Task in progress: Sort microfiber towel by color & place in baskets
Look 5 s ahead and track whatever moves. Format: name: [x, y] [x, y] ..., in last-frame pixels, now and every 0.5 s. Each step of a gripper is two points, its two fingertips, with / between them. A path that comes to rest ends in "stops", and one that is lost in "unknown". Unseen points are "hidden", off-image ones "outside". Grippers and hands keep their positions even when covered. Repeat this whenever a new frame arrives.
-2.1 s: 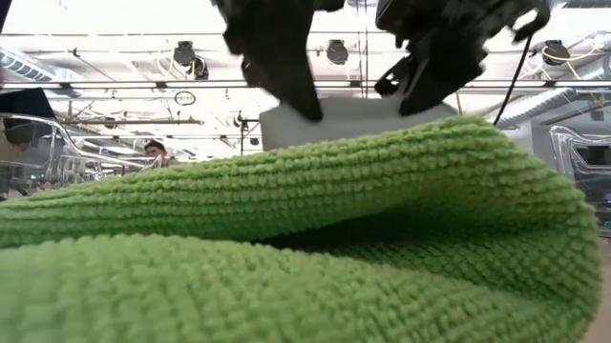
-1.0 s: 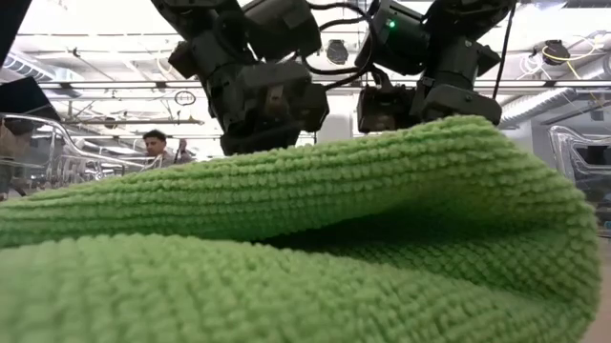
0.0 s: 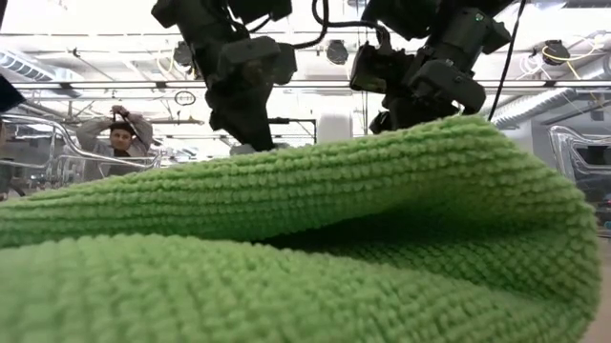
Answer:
robot's left gripper: [271, 159]/[273, 156] [266, 180]/[271, 175] [271, 178]/[279, 174] [274, 195]/[294, 184] [234, 150]/[232, 148] [264, 179]/[257, 190] [265, 185]/[262, 194] [266, 188]/[266, 188] [270, 173]/[270, 173] [197, 229]/[197, 229] [277, 204]/[277, 204]
robot's right gripper: [376, 187]/[367, 188] [413, 188]/[406, 183] [388, 159]/[386, 159] [384, 158]/[383, 158] [384, 160]/[382, 159] [406, 187]/[401, 185] [379, 172]/[377, 173] [378, 171]/[377, 172] [381, 172]/[379, 174] [355, 138]/[349, 147] [358, 220]/[352, 217]

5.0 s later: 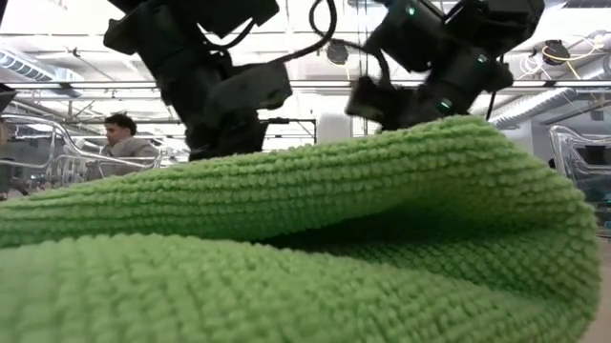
robot's left gripper: [277, 204]/[277, 204] [252, 217]/[252, 217] [222, 228]/[222, 228] [231, 247]/[230, 247] [294, 217]/[294, 217] [296, 215]/[297, 214] [338, 175]/[339, 175] [334, 183]/[335, 182] [324, 196]/[325, 196] [309, 199]/[319, 194] [328, 183]/[344, 166]
robot's right gripper: [358, 220]/[352, 217] [409, 235]/[394, 225] [379, 189]/[371, 187] [394, 257]/[383, 246] [396, 217]/[387, 211] [419, 215]/[387, 205] [403, 220]/[391, 214] [404, 175]/[403, 175] [392, 180]/[391, 180] [396, 158]/[376, 166] [466, 211]/[427, 209]

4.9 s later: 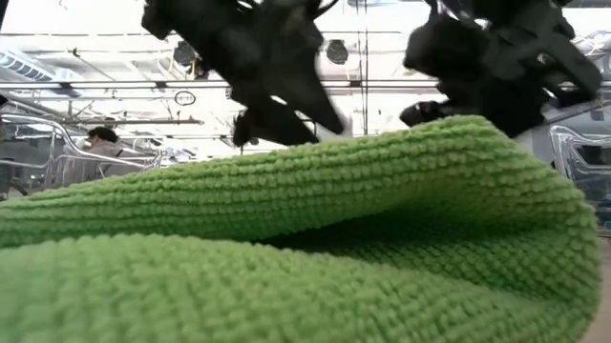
robot's left gripper: [327, 156]/[343, 135] [318, 254]/[331, 247] [317, 176]/[330, 162] [310, 116]/[323, 100] [274, 221]/[286, 219] [279, 248]/[285, 248] [295, 218]/[296, 217] [299, 196]/[304, 194] [337, 148]/[345, 141] [361, 142]/[371, 129] [328, 179]/[338, 166]
robot's right gripper: [444, 181]/[412, 184] [489, 252]/[455, 236] [464, 184]/[438, 183] [390, 186]/[373, 188] [421, 220]/[398, 220] [431, 238]/[412, 237] [444, 212]/[441, 212] [458, 169]/[456, 170] [459, 164]/[457, 165] [448, 170]/[445, 171] [394, 117]/[392, 117]

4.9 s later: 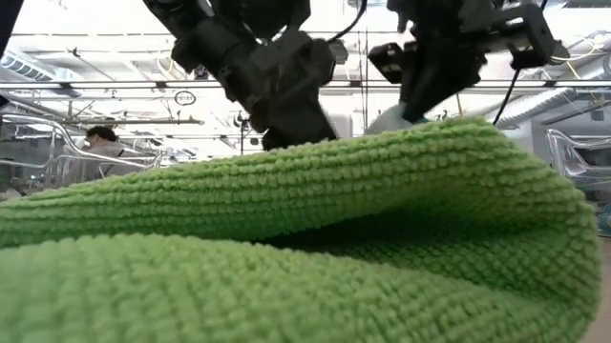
robot's left gripper: [337, 171]/[345, 154] [329, 178]/[339, 160] [321, 182]/[335, 159] [317, 183]/[333, 156] [317, 182]/[335, 157] [319, 182]/[337, 159] [337, 166]/[359, 146] [248, 159]/[269, 149] [267, 79]/[286, 67] [282, 26]/[297, 13] [231, 6]/outside
robot's right gripper: [400, 128]/[398, 128] [417, 133]/[415, 133] [424, 194]/[423, 194] [437, 206]/[436, 207] [391, 203]/[399, 214] [384, 229]/[391, 232] [386, 240]/[390, 239] [386, 215]/[387, 215] [387, 190]/[388, 190] [404, 166]/[405, 166] [342, 157]/[344, 157]

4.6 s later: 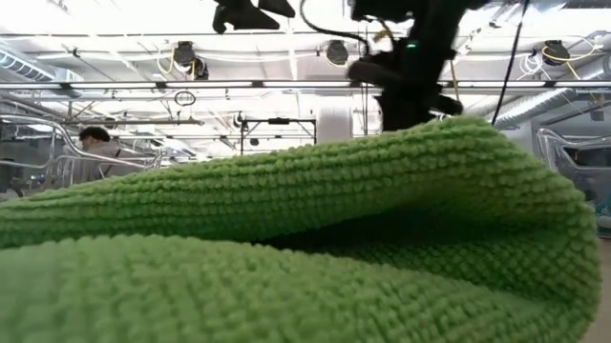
gray microfiber towel: hidden hidden [575, 63] [581, 128] hidden hidden hidden hidden hidden hidden hidden
robot's left gripper: [280, 25]/[295, 13] [213, 1]/outside outside [234, 15]/outside outside outside outside outside outside outside outside
robot's right gripper: [386, 159]/[387, 160] [350, 136]/[352, 136] outside outside outside outside outside [598, 63]/[602, 67] outside outside outside

